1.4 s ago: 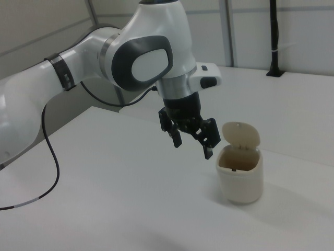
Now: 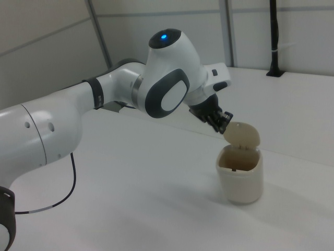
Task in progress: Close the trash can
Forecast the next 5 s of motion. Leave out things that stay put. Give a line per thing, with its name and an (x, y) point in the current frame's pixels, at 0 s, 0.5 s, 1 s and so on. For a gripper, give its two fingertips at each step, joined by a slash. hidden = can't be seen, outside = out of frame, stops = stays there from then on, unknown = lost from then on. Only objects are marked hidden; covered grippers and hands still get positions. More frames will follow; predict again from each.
cream trash can lid: (241, 135) (241, 135) (241, 136) (240, 140) (239, 149) (239, 156) stops
gripper: (224, 132)/(220, 130) (235, 114)/(235, 114) (241, 122)/(240, 121) (237, 133)/(237, 133) (231, 150)/(231, 150) (232, 158)/(232, 158) (236, 164)/(235, 164) (236, 165)/(235, 165) (236, 149)/(229, 147) (213, 151)/(193, 142) (194, 165)/(168, 154)

